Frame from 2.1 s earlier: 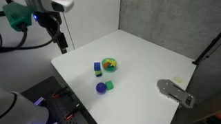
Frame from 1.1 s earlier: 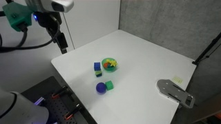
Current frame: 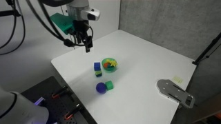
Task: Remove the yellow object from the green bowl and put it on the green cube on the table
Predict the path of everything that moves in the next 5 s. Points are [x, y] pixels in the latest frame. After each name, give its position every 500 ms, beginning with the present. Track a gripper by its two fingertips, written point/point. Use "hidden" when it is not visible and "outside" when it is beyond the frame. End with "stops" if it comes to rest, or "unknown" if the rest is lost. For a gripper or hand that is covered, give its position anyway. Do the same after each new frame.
gripper: [87, 52]/[80, 44] [99, 50]/[92, 43] [105, 49]/[100, 43] [112, 55]/[107, 49] [116, 61]/[111, 56] [115, 64]/[110, 59] [115, 64]/[112, 61] [115, 59]/[113, 58] [116, 53]/[115, 53] [117, 59]/[113, 55] [116, 63]/[111, 58]

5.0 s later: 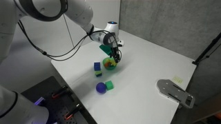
yellow star-shaped toy: [114, 62] [113, 62] [113, 62] [113, 62] [113, 62] [113, 62] [113, 62] [114, 62] [114, 61] [114, 58] [116, 55]
gripper: [116, 63]/[111, 58] [115, 64]/[111, 61] [114, 63]/[114, 63] [114, 63]/[114, 63] [116, 64]/[114, 61] [118, 64]/[113, 59] [118, 63]/[113, 58] [118, 61]/[115, 59] [116, 60]/[115, 60] [117, 56]/[116, 56] [118, 54]/[118, 53]

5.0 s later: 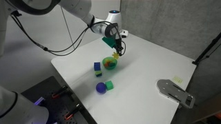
yellow star-shaped toy: [116, 55] [115, 63] [113, 70] [111, 77] [110, 81] [109, 81] [109, 82] stops
gripper: [118, 54]/[118, 53] [117, 63]/[117, 62] [115, 75]/[114, 74] [113, 78]/[112, 78] [112, 77]/[112, 77] [111, 77]/[110, 77] [111, 79]/[110, 79] [112, 79]/[110, 78] [115, 75]/[109, 71] [115, 66]/[108, 62] [111, 60]/[104, 54]

